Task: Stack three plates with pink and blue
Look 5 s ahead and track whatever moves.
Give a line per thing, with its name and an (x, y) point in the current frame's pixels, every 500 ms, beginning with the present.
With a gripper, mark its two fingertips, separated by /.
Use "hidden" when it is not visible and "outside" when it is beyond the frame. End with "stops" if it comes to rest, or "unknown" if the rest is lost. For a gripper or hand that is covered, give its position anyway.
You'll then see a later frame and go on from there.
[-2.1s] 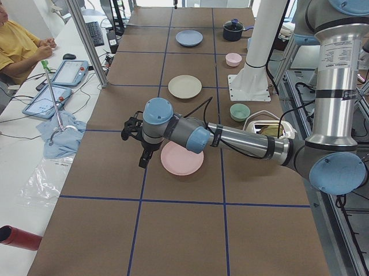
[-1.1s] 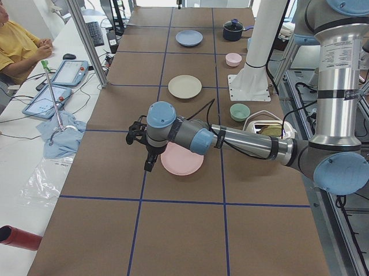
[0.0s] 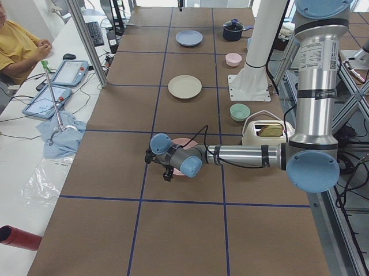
pink plate: (182, 157) (182, 157) (182, 155) (183, 121) (184, 92) (187, 84) (190, 76) (189, 77) (186, 83) (184, 86) (184, 86)
left gripper: (166, 181)/(170, 178) (169, 180)/(173, 178) (172, 177)/(176, 176) (173, 140)/(176, 138) (174, 107)/(176, 105) (177, 98)/(180, 96) (181, 89)/(183, 87) (182, 88)/(184, 87) (182, 93)/(184, 90) stops
right gripper: (180, 11)/(182, 11) (180, 12)/(182, 12) (180, 12)/(182, 12) (180, 12)/(182, 12) (181, 12)/(182, 12) (181, 15)/(183, 15) (181, 18)/(183, 18) (182, 22)/(184, 21) (183, 27)/(184, 26) (184, 31)/(185, 30) (183, 34)/(184, 32)

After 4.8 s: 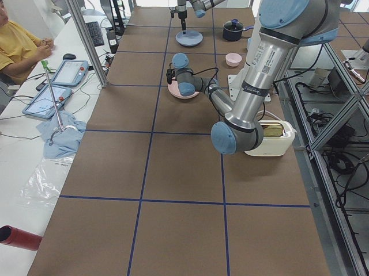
blue plate: (189, 38) (184, 38) (180, 37) (179, 44) (182, 58) (188, 73) (186, 83) stops
left gripper: (181, 95)/(184, 93) (180, 96)/(183, 94) (180, 97)/(183, 95) (179, 102)/(182, 101) (178, 109)/(181, 107) (178, 110)/(181, 108) (178, 110)/(180, 109) (169, 124)/(173, 123) (157, 145)/(160, 144) (145, 166)/(148, 165) (138, 175)/(142, 174)
right gripper: (184, 34)/(185, 32) (182, 33)/(183, 31) (180, 32)/(181, 30) (181, 38)/(182, 36) (186, 51)/(187, 50) (191, 66)/(191, 64) (189, 70)/(191, 69) (185, 57)/(187, 56) (182, 38)/(183, 37) (178, 18)/(179, 18) (177, 8)/(178, 8)

